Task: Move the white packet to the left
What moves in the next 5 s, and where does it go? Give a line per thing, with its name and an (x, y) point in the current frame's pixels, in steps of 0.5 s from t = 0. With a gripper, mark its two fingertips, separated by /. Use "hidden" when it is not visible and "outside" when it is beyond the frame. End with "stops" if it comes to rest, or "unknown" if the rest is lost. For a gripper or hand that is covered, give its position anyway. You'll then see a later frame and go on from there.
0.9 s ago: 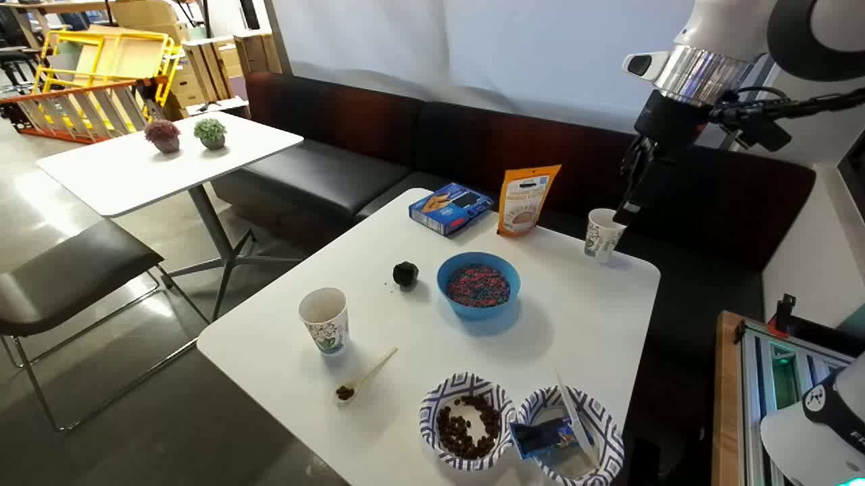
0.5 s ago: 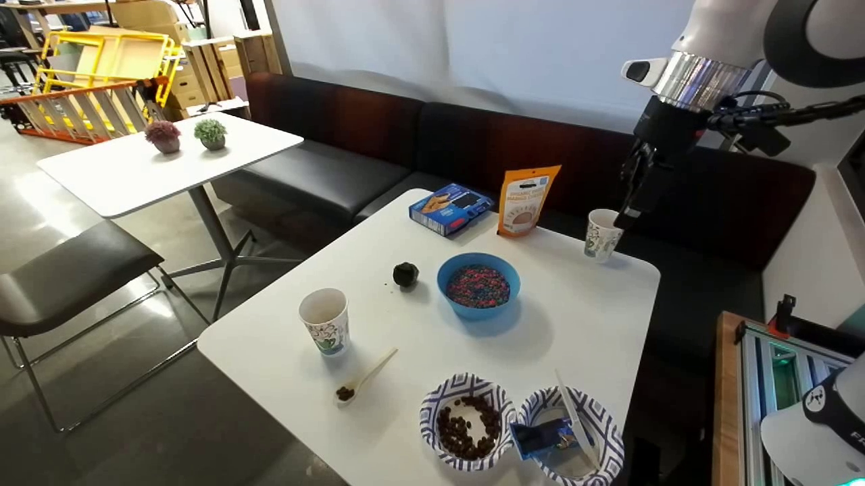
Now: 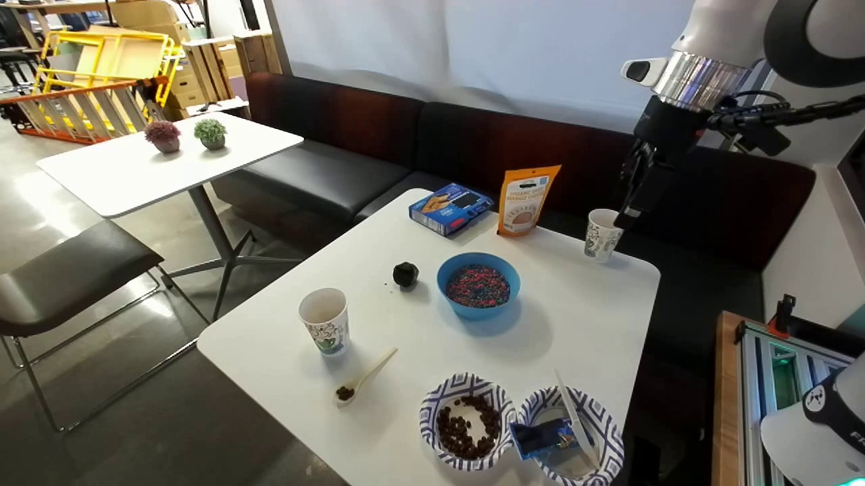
orange and white snack packet: (524, 200) (524, 200) (524, 200) (524, 200) (524, 200) (524, 200) (526, 200) (533, 203) (522, 207) (511, 210) (495, 213)
gripper: (617, 202)/(620, 227) (611, 196)/(617, 222) (559, 167)/(573, 198) (527, 146)/(536, 175) (518, 149)/(525, 176) (511, 159)/(518, 183) (510, 179)/(514, 188) (519, 179)/(520, 180) (524, 159)/(524, 160) (492, 174)/(493, 174) (483, 179)/(483, 180)

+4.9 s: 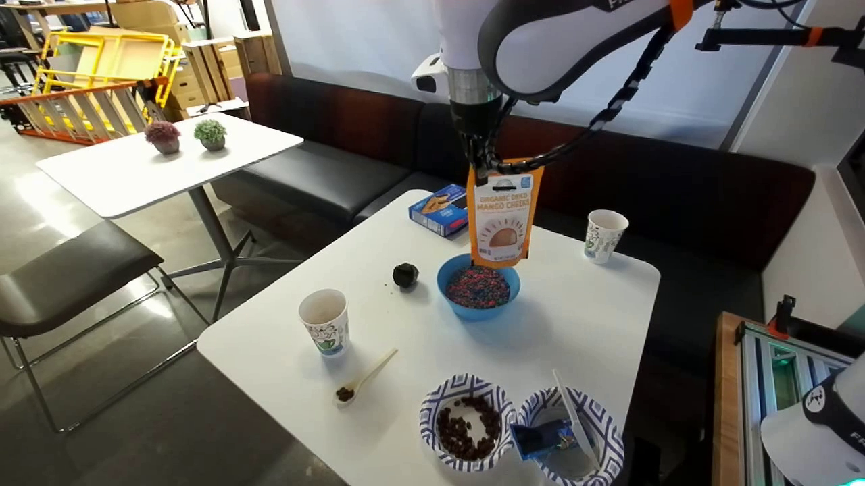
orange and white snack packet: (503, 213) (473, 213) (443, 213) (402, 218) (366, 229) (354, 244) (353, 257) (356, 260) (362, 259) stops
gripper: (481, 180)/(481, 181) (479, 178)/(480, 179) (433, 183)/(434, 184) (377, 197)/(378, 197) (343, 206)/(344, 206) (334, 224)/(335, 224) (334, 238)/(335, 238) (336, 240)/(338, 240) (325, 228)/(353, 234) (360, 180)/(402, 189) (410, 160)/(446, 170)

